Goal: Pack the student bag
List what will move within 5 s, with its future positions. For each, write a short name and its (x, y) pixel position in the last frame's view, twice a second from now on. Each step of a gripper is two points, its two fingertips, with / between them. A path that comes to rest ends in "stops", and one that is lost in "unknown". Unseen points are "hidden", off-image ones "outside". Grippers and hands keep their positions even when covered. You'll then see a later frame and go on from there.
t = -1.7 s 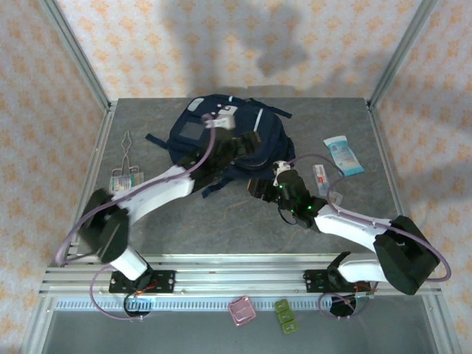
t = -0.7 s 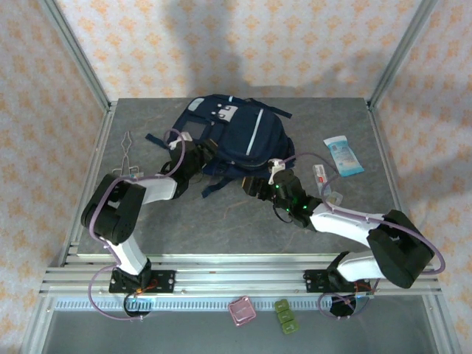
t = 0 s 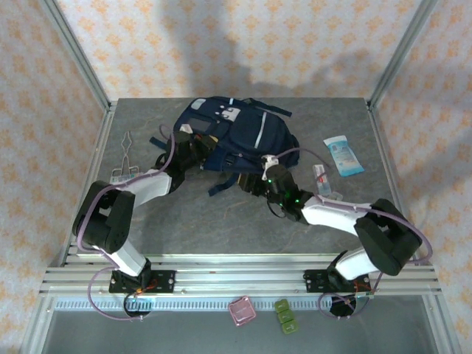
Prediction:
left gripper: (211, 136)/(218, 141) (219, 138)/(219, 151) (227, 141)/(220, 160) (235, 149)/(222, 173) (234, 151)/(219, 176) (229, 152)/(216, 176) (228, 145)/(214, 173) stops
right gripper: (240, 173)/(237, 184) (243, 167)/(240, 177) (245, 161)/(242, 170) (249, 157)/(245, 167) (253, 162)/(249, 172) (254, 167)/(250, 176) (245, 163)/(242, 173) (243, 155)/(239, 166) (247, 158)/(243, 169) stops

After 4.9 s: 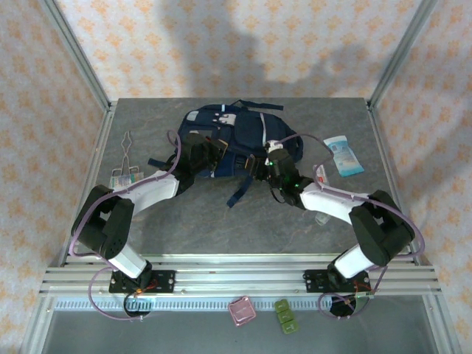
left gripper: (228, 144)/(213, 172) (227, 144)/(213, 172) (226, 145)/(212, 172) (224, 144)/(213, 169) (218, 138)/(218, 150) (219, 147)/(224, 156) (225, 161)/(230, 170) (230, 163)/(235, 171) (221, 158)/(226, 167) (213, 159)/(219, 168) (206, 163)/(212, 172)
right gripper: (248, 158)/(245, 168) (252, 158)/(249, 168) (256, 158)/(254, 168) (258, 161)/(256, 170) (251, 176)/(251, 186) (240, 183)/(241, 193) (234, 184)/(234, 194) (237, 181)/(237, 192) (249, 182)/(249, 192) (241, 183)/(241, 193) (219, 185)/(220, 195)

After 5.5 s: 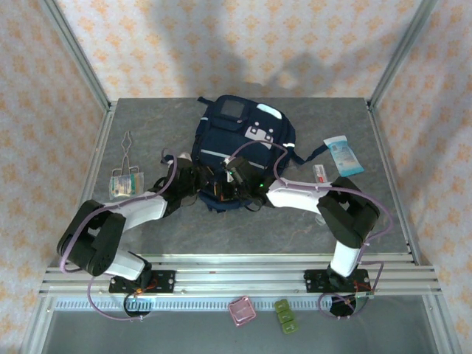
left gripper: (209, 167)/(214, 175) (202, 161)/(208, 169) (195, 153)/(201, 160) (202, 159)/(207, 167) (208, 164)/(214, 172) (214, 164)/(219, 172) (208, 162)/(213, 169) (205, 159)/(210, 167) (204, 153)/(209, 161) (204, 154)/(209, 162) (200, 148)/(204, 156)
right gripper: (215, 185)/(215, 195) (233, 184)/(234, 194) (248, 182)/(248, 193) (233, 181)/(233, 192) (221, 181)/(222, 191) (223, 181)/(223, 191) (250, 169)/(250, 180) (264, 168)/(264, 179) (265, 178)/(264, 187) (264, 131)/(263, 141) (268, 173)/(266, 183)

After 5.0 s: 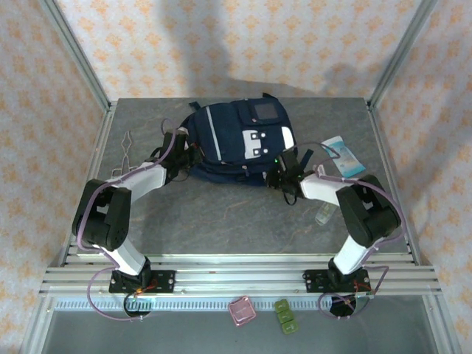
left gripper: (200, 148)/(204, 156) (199, 144)/(204, 153) (203, 153)/(208, 162) (206, 157)/(211, 166) (213, 155)/(218, 165) (220, 159)/(225, 169) (226, 161)/(229, 171) (230, 159)/(233, 169) (227, 160)/(228, 170) (211, 165)/(212, 175) (212, 155)/(214, 166)
right gripper: (268, 173)/(266, 183) (244, 148)/(242, 158) (234, 145)/(231, 154) (237, 142)/(233, 151) (242, 136)/(237, 145) (243, 135)/(237, 143) (241, 136)/(235, 143) (240, 136)/(234, 143) stops

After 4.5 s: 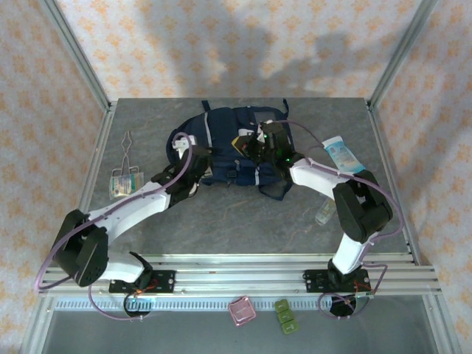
left gripper: (211, 165)/(212, 175) (212, 155)/(214, 166) (213, 148)/(215, 159) (215, 151)/(216, 162) (219, 153)/(220, 164) (221, 153)/(222, 164) (219, 159)/(219, 170) (204, 162)/(204, 173) (215, 171)/(214, 182) (240, 176)/(237, 189) (243, 178)/(240, 191)
right gripper: (237, 136)/(232, 143) (237, 136)/(232, 143) (237, 136)/(232, 143) (237, 136)/(232, 143) (237, 136)/(232, 143) (237, 136)/(232, 143) (238, 136)/(232, 143) (237, 141)/(232, 147) (243, 140)/(238, 147) (255, 132)/(251, 139) (255, 138)/(251, 145)

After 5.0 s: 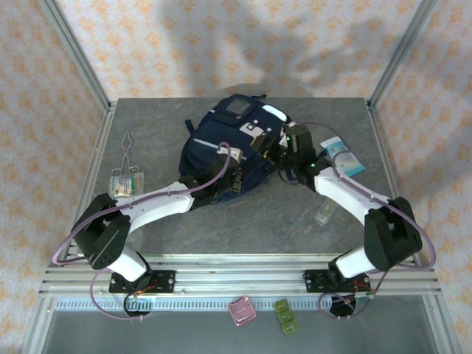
left gripper: (243, 178)/(240, 191) (235, 180)/(233, 192) (228, 181)/(226, 193) (205, 176)/(206, 187) (232, 183)/(231, 195) (237, 181)/(237, 193) (237, 181)/(237, 193) (237, 181)/(236, 194) (212, 180)/(212, 192) (227, 175)/(227, 187) (241, 176)/(241, 188)
right gripper: (255, 138)/(251, 145) (250, 146)/(245, 153) (244, 154)/(239, 161) (247, 157)/(243, 164) (260, 128)/(256, 136) (264, 143)/(260, 151) (253, 153)/(248, 161) (250, 153)/(245, 160) stops

